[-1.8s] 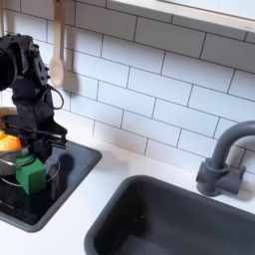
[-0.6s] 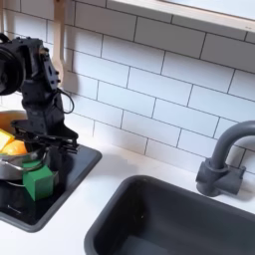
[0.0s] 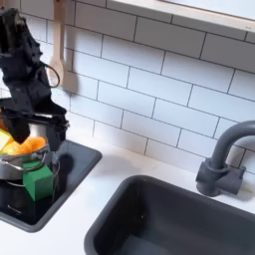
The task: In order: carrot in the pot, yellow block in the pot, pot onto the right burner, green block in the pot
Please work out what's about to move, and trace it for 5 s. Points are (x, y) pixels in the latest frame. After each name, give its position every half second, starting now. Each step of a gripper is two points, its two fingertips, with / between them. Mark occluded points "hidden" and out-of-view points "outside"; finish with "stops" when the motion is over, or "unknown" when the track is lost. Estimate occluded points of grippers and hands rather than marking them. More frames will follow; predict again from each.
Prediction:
green block: (38, 181) (38, 181) (38, 181) (38, 181) (38, 181) (38, 181) (38, 181) (38, 181) (39, 181) (41, 182) (43, 182)
gripper: (40, 138)/(69, 144) (37, 129)/(68, 135) (41, 149)/(77, 155) (40, 177)/(78, 183) (34, 176)/(72, 182) (33, 176)/(71, 182) (36, 176)/(74, 181) (37, 182)/(74, 183) (42, 188)/(78, 189) (47, 190)/(83, 191) (51, 191)/(86, 190)

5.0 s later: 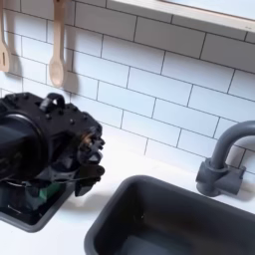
gripper: (51, 191)/(86, 190) (57, 192)/(92, 188) (49, 183)/(83, 172) (46, 182)/(77, 170) (44, 179)/(73, 166) (33, 176)/(62, 161) (31, 180)/(58, 165) (31, 186)/(58, 170) (37, 186)/(64, 170) (36, 197)/(62, 181) (41, 193)/(57, 184)

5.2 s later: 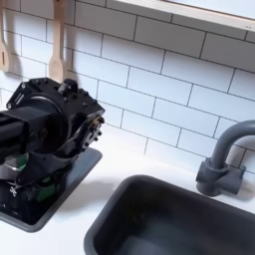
green block: (41, 184) (45, 183) (49, 182) (56, 187) (64, 181) (70, 165) (61, 138) (37, 109) (18, 113) (11, 125) (3, 136)
silver pot: (14, 145) (15, 143) stops
yellow block: hidden hidden hidden hidden hidden hidden (3, 137) (3, 137) (4, 137) (6, 138) (9, 139)
gripper: (42, 191)/(56, 183) (39, 180)/(53, 172) (49, 187)/(63, 179) (58, 194)/(72, 186) (70, 194)/(84, 186) (72, 172)/(87, 164) (63, 142)/(78, 133) (40, 113)/(54, 104) (17, 116)/(29, 108) (9, 129)/(23, 121) outside/(28, 128)

